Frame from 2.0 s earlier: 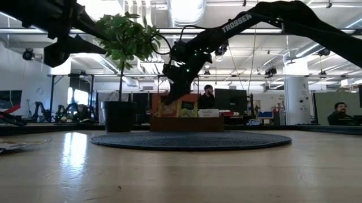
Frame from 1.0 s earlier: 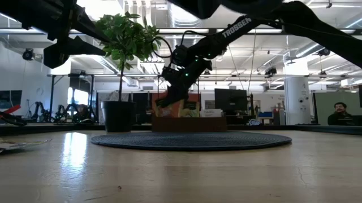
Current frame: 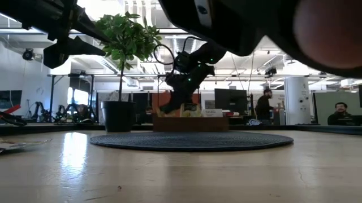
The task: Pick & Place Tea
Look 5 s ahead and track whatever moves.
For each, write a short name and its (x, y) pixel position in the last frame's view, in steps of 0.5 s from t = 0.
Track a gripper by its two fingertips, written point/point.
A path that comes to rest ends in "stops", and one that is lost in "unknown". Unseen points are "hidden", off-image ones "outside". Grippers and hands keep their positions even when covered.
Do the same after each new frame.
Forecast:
orange tea packet: (23, 144) (23, 144) (23, 144) (23, 144) (23, 144) (23, 144) (23, 144) (23, 144) (23, 144) (37, 143) (59, 143)
orange tea packet: (6, 143) (6, 143) (6, 143) (6, 143) (6, 143) (6, 143) (6, 143) (6, 143) (6, 143) (15, 141) (29, 138)
wooden tea box: (191, 124) (191, 124) (187, 124) (185, 124) (183, 124) (188, 124) stops
robot's left gripper: (106, 52)/(110, 42) (106, 52)/(110, 42) (106, 52)/(110, 42) (106, 52)/(111, 42) (106, 52)/(111, 42) (106, 52)/(111, 42) (103, 58)/(107, 49) (19, 109)/(26, 97) outside outside (71, 120)/(77, 113)
robot's right gripper: (165, 114)/(165, 114) (162, 111)/(162, 111) (162, 112)/(162, 112) (159, 112)/(159, 112) (157, 110)/(157, 110) (160, 108)/(162, 112) (153, 78)/(154, 83) (149, 73)/(149, 80) (145, 75)/(144, 84) (142, 75)/(141, 85) (126, 79)/(130, 91)

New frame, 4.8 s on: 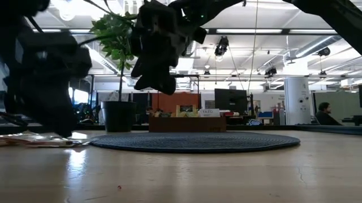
orange tea packet: (59, 143) (59, 143) (74, 141) (100, 139) (113, 138) (118, 137) (124, 136) (126, 135) (128, 135) (129, 134) (134, 127)
orange tea packet: (29, 138) (29, 138) (32, 138) (36, 139) (39, 139) (41, 140) (43, 140) stops
round dark woven placemat: (195, 142) (195, 142) (196, 142) (200, 142) (202, 141) (204, 141) (207, 140) (209, 140) (211, 139) stops
robot's left gripper: (68, 138)/(73, 132) (48, 111)/(53, 100) (42, 149)/(48, 141) (84, 148)/(92, 139) (105, 144)/(113, 134) (106, 143)/(114, 133) (106, 139)/(114, 129) (111, 140)/(120, 130) (112, 139)/(121, 129) (114, 138)/(122, 129) (123, 131)/(131, 121)
robot's right gripper: (135, 75)/(137, 86) (114, 82)/(119, 95) (132, 126)/(141, 136) (134, 132)/(142, 141) (132, 130)/(141, 139) (125, 110)/(126, 110) (140, 106)/(140, 106) (140, 121)/(148, 130) (143, 118)/(151, 129) (138, 117)/(147, 128) (133, 117)/(142, 128)

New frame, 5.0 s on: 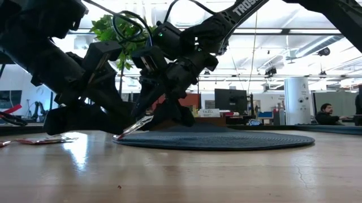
orange tea packet: (134, 127) (140, 117) (153, 105) (171, 95) (169, 101) (168, 107) (166, 113) (163, 118) stops
robot's left gripper: (122, 132)/(131, 122) (126, 128)/(134, 118) (129, 103)/(137, 92) (134, 90)/(142, 79) (135, 89)/(142, 79) (135, 90)/(142, 79) (135, 90)/(142, 79) (135, 90)/(142, 79) (94, 119)/(105, 110) (25, 125)/(34, 113) (8, 136)/(22, 127)
robot's right gripper: (133, 117)/(142, 128) (138, 122)/(138, 123) (169, 91)/(169, 91) (172, 100)/(172, 100) (172, 105)/(172, 105) (173, 108)/(173, 108) (166, 112)/(166, 112) (164, 109)/(165, 107) (163, 96)/(164, 99) (140, 85)/(141, 93) (108, 93)/(113, 105)

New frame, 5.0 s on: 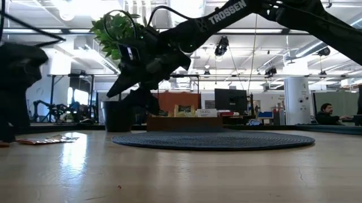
orange tea packet: (45, 140) (61, 140) (73, 140) (85, 140) (95, 138) (101, 134) (108, 134) (138, 101) (163, 96) (167, 102) (166, 104)
orange tea packet: (1, 144) (5, 142) (10, 142) (15, 142) (18, 142) (19, 141) (21, 141) (28, 141) stops
round dark woven placemat: (213, 139) (213, 139) (222, 139) (230, 140) (233, 140) (230, 141) stops
robot's left gripper: (9, 139)/(23, 130) (28, 149)/(41, 140) (60, 140)/(72, 131) (66, 141)/(78, 131) (75, 133)/(85, 124) (78, 146)/(89, 137) (86, 146)/(97, 136) (107, 117)/(116, 106) (116, 91)/(124, 79) stops
robot's right gripper: (108, 94)/(114, 106) (98, 99)/(105, 112) (102, 114)/(112, 127) (124, 138)/(136, 149) (120, 118)/(131, 128) (112, 126)/(123, 137) (119, 125)/(125, 132) (138, 96)/(138, 96) (171, 91)/(171, 91) (169, 100)/(169, 100) (170, 101)/(170, 101)

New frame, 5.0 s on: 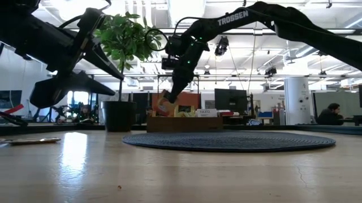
orange tea packet: (166, 104) (164, 111) (163, 115) stops
orange tea packet: (29, 141) (29, 141) (29, 141) (29, 141) (27, 141) (37, 139) (54, 138) (66, 137) (70, 138) (71, 138) (73, 137)
robot's left gripper: (116, 91)/(124, 79) (116, 91)/(124, 80) (113, 97)/(121, 85) (17, 124)/(30, 120) outside/(5, 129) (28, 140)/(43, 135) (70, 111)/(80, 104) (43, 127)/(57, 119) (56, 135)/(69, 128) (75, 118)/(86, 110) (51, 140)/(65, 133)
robot's right gripper: (170, 101)/(170, 101) (170, 103)/(170, 103) (167, 99)/(168, 99) (162, 86)/(164, 89) (141, 82)/(142, 89) (118, 86)/(119, 94) (111, 56)/(112, 64) (115, 68)/(116, 75) (109, 90)/(110, 97) (111, 101)/(113, 107) (107, 98)/(110, 104)

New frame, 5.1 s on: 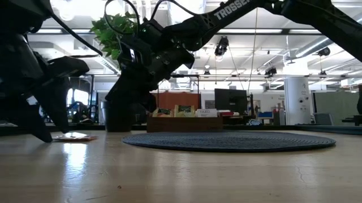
orange tea packet: (74, 137) (75, 137) (75, 137) (75, 137) (76, 137) (79, 137) (85, 137) (97, 137) (104, 136) (109, 132) (123, 107)
robot's left gripper: (50, 142)/(64, 135) (61, 128)/(73, 124) (66, 114)/(78, 106) (67, 125)/(78, 115) (58, 144)/(70, 134) (54, 141)/(63, 134) (73, 140)/(81, 132) (86, 147)/(94, 140) (88, 149)/(96, 142) (95, 141)/(103, 134) (106, 90)/(112, 79)
robot's right gripper: (107, 99)/(110, 105) (105, 99)/(108, 105) (108, 102)/(111, 108) (110, 100)/(114, 106) (106, 92)/(110, 98) (110, 121)/(114, 128) (105, 122)/(109, 127) (110, 134)/(114, 139) (113, 134)/(117, 138) (111, 128)/(112, 128) (121, 101)/(121, 101)

